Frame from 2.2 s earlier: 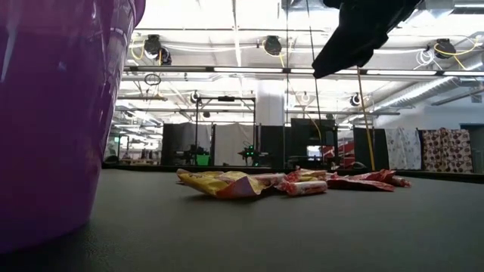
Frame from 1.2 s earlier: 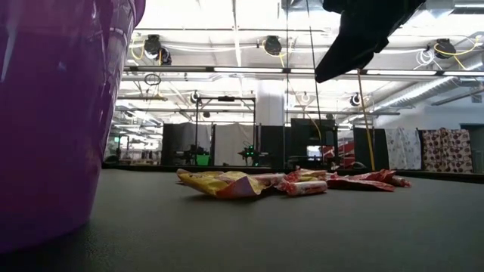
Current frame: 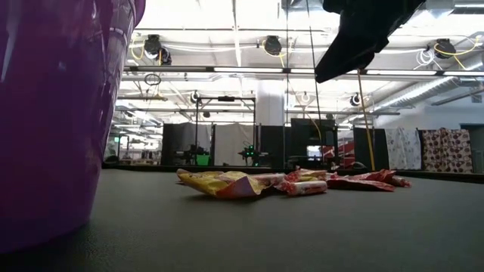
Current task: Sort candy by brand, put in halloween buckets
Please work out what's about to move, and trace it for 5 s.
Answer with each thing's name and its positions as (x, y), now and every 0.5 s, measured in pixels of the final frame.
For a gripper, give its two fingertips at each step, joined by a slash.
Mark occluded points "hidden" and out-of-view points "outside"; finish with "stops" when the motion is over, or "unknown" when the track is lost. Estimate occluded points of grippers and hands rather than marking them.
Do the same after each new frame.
red Skittles packet: (311, 175) (311, 175) (311, 175) (311, 175) (311, 175) (311, 175) (312, 174) (314, 173) (310, 169) (308, 159) (310, 149)
left gripper: outside outside outside (170, 56)/(167, 57) (169, 63)/(166, 64) (169, 63)/(166, 64) (172, 61)/(169, 62) (178, 55)/(175, 57) (178, 54)/(175, 57) (188, 55)/(183, 58) (224, 71)/(217, 75)
right gripper: (318, 81)/(315, 72) (299, 77)/(295, 68) (283, 88)/(277, 80) (292, 144)/(288, 139) (317, 165)/(313, 162) (327, 170)/(321, 167) (333, 173)/(328, 170) (334, 174)/(330, 173) (330, 165)/(327, 163) (324, 141)/(322, 140) (323, 125)/(321, 124)

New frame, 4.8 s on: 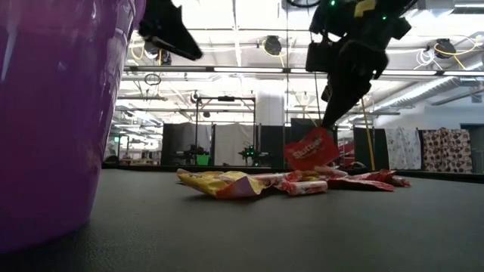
red Skittles packet: (311, 151) (308, 147) (308, 145) (309, 145) (298, 126) (270, 82) hidden hidden hidden hidden hidden
left gripper: (201, 56)/(195, 59) (257, 94)/(249, 99) (283, 127)/(275, 130) (285, 144)/(280, 146) (275, 126)/(273, 127) (254, 80)/(252, 82) outside outside outside outside outside
right gripper: (324, 128)/(322, 127) (322, 121)/(319, 119) (321, 118)/(318, 116) (320, 118)/(318, 116) (319, 107)/(317, 102) (315, 82)/(315, 68) (325, 99)/(322, 93) (330, 107)/(327, 105) stops

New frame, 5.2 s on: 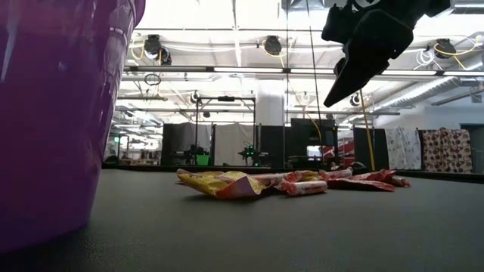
right gripper: (327, 107)/(324, 104) (327, 107)/(324, 104) (326, 106)/(323, 103) (323, 104)/(320, 101) (313, 96)/(310, 94) (309, 94)/(306, 92) (313, 111)/(307, 109) (318, 139)/(307, 138) (325, 176)/(309, 171) (330, 185)/(315, 180) (325, 184)/(310, 178)

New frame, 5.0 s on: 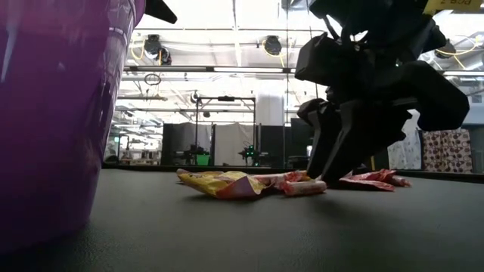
Smarties candy roll: (303, 187) (299, 187) (302, 187) (302, 187) (297, 167) (273, 101) (258, 70) stops
left gripper: (176, 19)/(173, 22) (179, 15)/(176, 18) (179, 15)/(176, 18) (179, 15)/(176, 18) (181, 8)/(179, 13) (203, 11)/(201, 13) (229, 41)/(224, 45) (244, 69)/(239, 73) (248, 68)/(245, 72) stops
right gripper: (325, 184)/(310, 178) (321, 184)/(306, 178) (327, 188)/(312, 182) (330, 193)/(316, 186) (323, 172)/(316, 167) (292, 105)/(288, 102) (269, 75)/(266, 71) (265, 75)/(262, 71) stops

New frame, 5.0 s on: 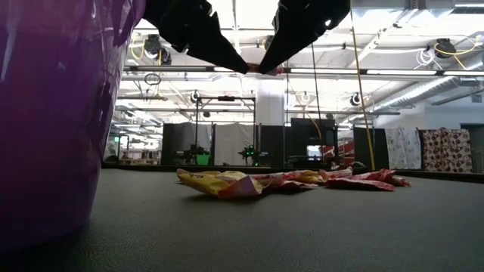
Smarties candy roll: (256, 69) (238, 53) (221, 37) hidden hidden hidden hidden hidden hidden hidden hidden
left gripper: (247, 70)/(245, 73) (231, 53)/(228, 56) (214, 37)/(211, 40) outside outside outside outside outside outside outside outside
right gripper: (262, 73)/(259, 70) (277, 57)/(275, 53) (293, 41)/(292, 36) (297, 49)/(293, 44) (298, 64)/(291, 58) (299, 70)/(291, 64) (299, 71)/(291, 64) (299, 72)/(291, 65) (294, 74)/(287, 69) (285, 71)/(279, 65) (276, 65)/(271, 57)

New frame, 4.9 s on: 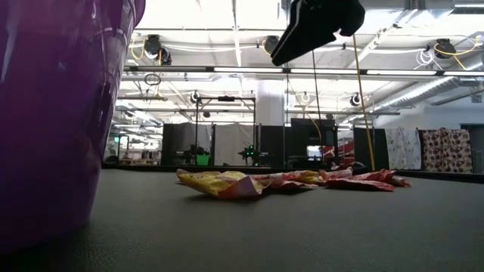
yellow candy packet: (296, 177) (296, 177) (296, 177) (296, 177) (296, 177) (296, 177) (296, 177) (296, 177) (295, 178) (293, 176) (274, 145)
left gripper: outside outside outside outside outside (162, 49)/(159, 52) (166, 51)/(163, 53) (166, 51)/(163, 53) (166, 51)/(163, 53) (168, 49)/(165, 51) (192, 51)/(189, 54)
right gripper: (276, 65)/(271, 57) (275, 67)/(270, 60) (275, 68)/(269, 61) (284, 97)/(279, 92) (289, 132)/(284, 123) (302, 150)/(292, 139) (305, 176)/(292, 165) (305, 182)/(293, 172) (301, 180)/(290, 173) (295, 174)/(290, 171) (275, 119)/(272, 117)

